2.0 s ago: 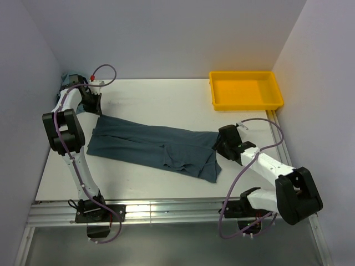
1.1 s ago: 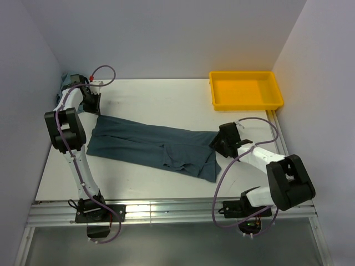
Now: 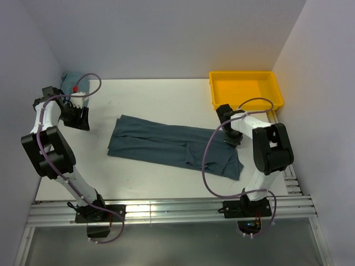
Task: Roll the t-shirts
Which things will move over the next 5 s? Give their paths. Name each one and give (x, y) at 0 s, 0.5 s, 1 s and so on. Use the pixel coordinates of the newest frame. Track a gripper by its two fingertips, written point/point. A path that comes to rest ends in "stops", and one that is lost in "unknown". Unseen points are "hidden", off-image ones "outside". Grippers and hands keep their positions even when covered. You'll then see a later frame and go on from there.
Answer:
dark blue folded t-shirt: (176, 146) (182, 146) (183, 146) (187, 146) (192, 146) stops
robot's left gripper: (82, 127)/(90, 129) (94, 139)/(100, 142) (102, 140)/(108, 144) (100, 139)/(106, 143) (99, 139)/(105, 143) (100, 128)/(106, 131) (121, 122)/(127, 123) (128, 125)/(133, 126) (133, 126)/(138, 127) (136, 129)/(137, 129) (136, 131)/(136, 131)
robot's right gripper: (236, 147)/(236, 147) (237, 141)/(248, 146) (234, 160)/(245, 165) (243, 166)/(243, 166) (252, 165)/(252, 165) (255, 152)/(261, 157) (185, 137)/(192, 140) (128, 146)/(135, 147) (123, 153)/(130, 154) (128, 156)/(133, 156) (131, 158)/(131, 158)

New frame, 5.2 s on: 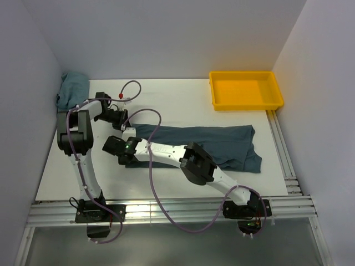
dark blue folded t-shirt: (192, 147) (183, 150) (183, 150) (184, 150) (186, 150) (187, 150) (185, 150) (185, 150) (185, 150) (185, 150) (188, 149)
robot's left gripper: (133, 132)/(133, 132) (121, 138)/(121, 138) (122, 135)/(122, 135) (128, 132)/(129, 132) (133, 129)/(135, 130) (131, 121)/(139, 124) (116, 119)/(125, 121) (118, 126)/(125, 128) (123, 130)/(129, 132) (128, 132)/(128, 132) (130, 125)/(130, 125)
robot's right gripper: (127, 162)/(127, 162) (117, 171)/(117, 171) (118, 164)/(118, 164) (129, 164)/(129, 164) (137, 165)/(137, 165) (140, 166)/(140, 166) stops

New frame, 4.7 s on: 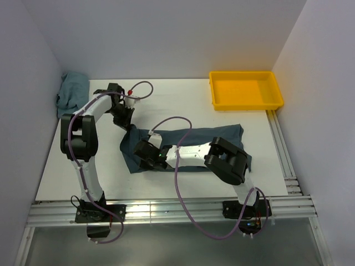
robot's left gripper: (130, 131)/(130, 131) (130, 127)/(130, 127) (136, 128)/(136, 128) (138, 129)/(138, 129) (139, 130)/(139, 130) (140, 130)/(140, 130) (140, 130)/(140, 130) (140, 130)/(140, 130) (140, 129)/(140, 129) (137, 123)/(144, 126) (125, 118)/(133, 121)
robot's right gripper: (142, 165)/(142, 165) (140, 165)/(140, 165) (140, 166)/(140, 166) (139, 165)/(143, 165) (129, 148)/(132, 148) (130, 146)/(132, 146) (132, 148)/(132, 148) (132, 145)/(132, 145) (140, 148)/(140, 148) stops

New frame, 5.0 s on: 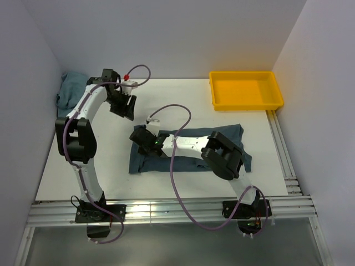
robot's left gripper: (125, 117)/(134, 120) (131, 130)/(137, 132) (136, 135)/(142, 136) (139, 137)/(139, 137) (139, 137)/(139, 137) (139, 134)/(139, 134) (140, 134)/(140, 134) (140, 134)/(140, 134) (138, 134)/(140, 135) (137, 125)/(145, 128) (135, 136)/(141, 138)
robot's right gripper: (142, 149)/(142, 149) (144, 150)/(144, 150) (145, 149)/(145, 149) (146, 150)/(148, 150) (139, 140)/(144, 141) (133, 145)/(140, 145) (131, 146)/(141, 147) (133, 147)/(139, 147) (139, 149)/(139, 149) (142, 150)/(142, 150) (142, 147)/(142, 147)

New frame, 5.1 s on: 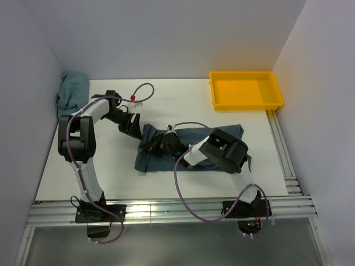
robot's left gripper: (136, 137)/(142, 138) (142, 137)/(147, 138) (145, 138)/(145, 138) (144, 138)/(144, 138) (143, 138)/(143, 138) stops
robot's right gripper: (142, 146)/(142, 146) (143, 147)/(143, 147) (147, 147)/(148, 147) (141, 146)/(148, 149) (137, 152)/(143, 153) (147, 162)/(147, 162) (139, 161)/(142, 162) (141, 157)/(149, 158) (126, 141)/(133, 142) (135, 148)/(142, 148) (134, 146)/(142, 146)

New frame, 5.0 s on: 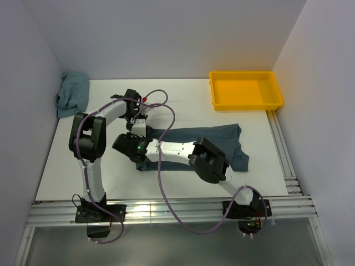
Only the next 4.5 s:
robot's left gripper: (141, 137)/(141, 137) (141, 137)/(141, 137) (141, 137)/(141, 137) (139, 123)/(147, 125) (137, 132)/(144, 134) (145, 135)/(150, 136) (147, 136)/(147, 136) (144, 136)/(144, 136) stops
robot's right gripper: (134, 146)/(142, 146) (136, 148)/(143, 147) (141, 150)/(144, 150) (144, 153)/(145, 153) (147, 153)/(147, 153) (145, 153)/(145, 153) (138, 149)/(144, 152) (142, 161)/(150, 163) (143, 166)/(144, 167) (144, 166)/(145, 167)

